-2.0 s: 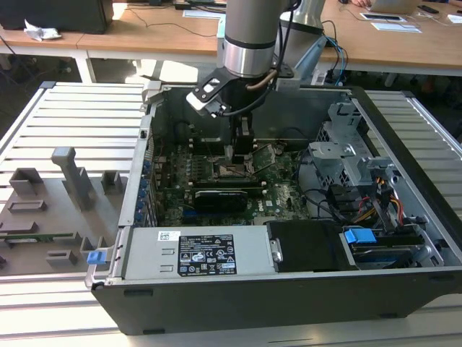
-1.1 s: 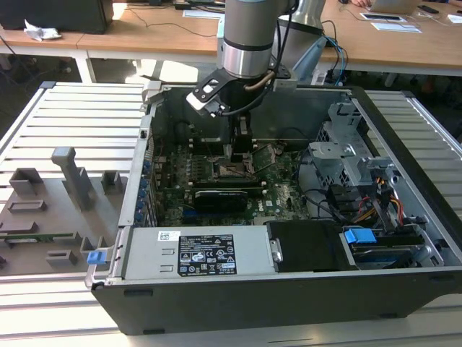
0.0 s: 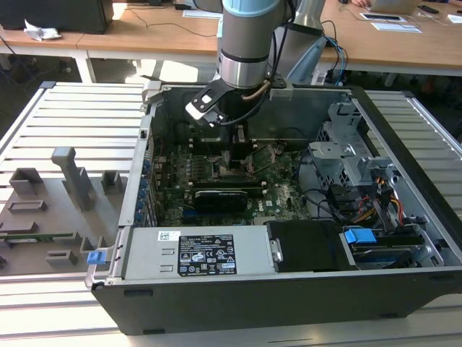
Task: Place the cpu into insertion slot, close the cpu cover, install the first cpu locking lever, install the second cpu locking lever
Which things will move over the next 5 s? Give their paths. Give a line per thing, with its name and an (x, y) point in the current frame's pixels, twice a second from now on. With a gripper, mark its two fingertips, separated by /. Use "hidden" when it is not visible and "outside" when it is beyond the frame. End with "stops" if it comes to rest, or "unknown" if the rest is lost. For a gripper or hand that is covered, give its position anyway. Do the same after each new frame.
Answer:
gripper: (234, 167)/(232, 153) (233, 171)/(231, 156) (233, 172)/(230, 158) (232, 174)/(230, 160) stops

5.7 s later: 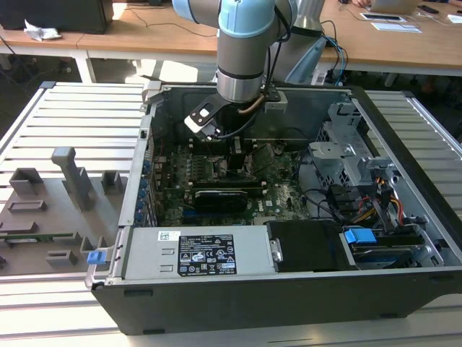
gripper: (232, 175)/(229, 161) (231, 174)/(229, 160) (230, 175)/(229, 161) (230, 176)/(228, 161) (230, 177)/(228, 160) (230, 175)/(229, 159) (230, 174)/(228, 158) (224, 171)/(223, 163) (223, 168)/(223, 166) (226, 167)/(226, 167) (232, 167)/(232, 167)

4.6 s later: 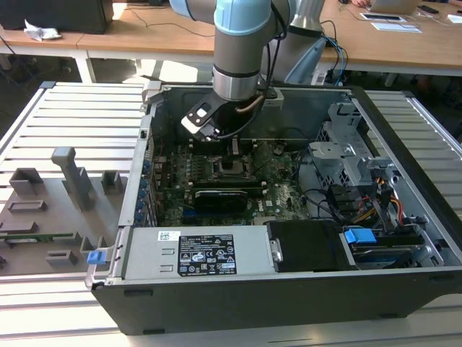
gripper: (228, 167)/(228, 167) (234, 167)/(234, 167) (240, 167)/(240, 167) (241, 164)/(241, 164) (242, 156)/(242, 156) (243, 145)/(243, 145) (244, 137)/(244, 137) stops

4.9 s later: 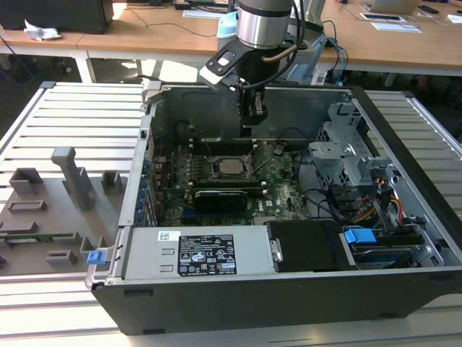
gripper: (245, 135)/(245, 135) (248, 136)/(248, 136) (255, 136)/(255, 136) (261, 136)/(261, 136) (269, 136)/(269, 136) (270, 136)/(270, 136) (270, 138)/(269, 138) (269, 139)/(269, 139) (269, 142)/(269, 141) stops

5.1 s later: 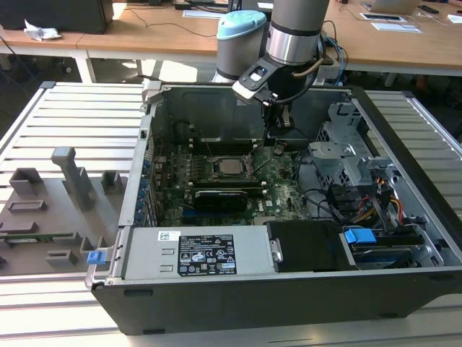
gripper: (268, 145)/(268, 145) (268, 146)/(268, 146) (267, 148)/(267, 147) (267, 149)/(267, 149) (267, 151)/(267, 151) (268, 147)/(268, 147) (276, 145)/(276, 145) (281, 146)/(281, 146) (279, 150)/(279, 149) (277, 151)/(277, 151) (273, 152)/(273, 151)

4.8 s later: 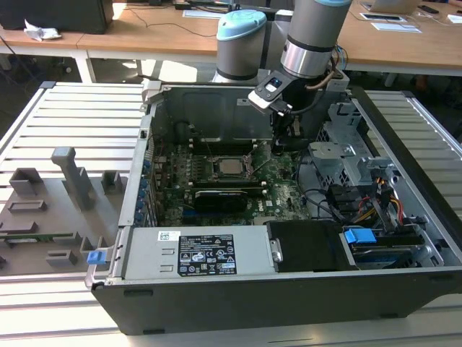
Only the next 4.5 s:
metal cpu cover: (261, 157) (258, 156) (256, 155) (255, 155) (254, 155) (252, 155) (251, 154) (249, 154) (243, 157) (234, 165)
gripper: (275, 151)/(275, 151) (271, 152)/(271, 151) (269, 152)/(269, 151) (267, 152)/(267, 151) (267, 152)/(267, 151) (264, 152)/(264, 151) (261, 152)/(261, 151) (258, 152)/(258, 151) (256, 152)/(255, 151) (253, 152)/(253, 151)

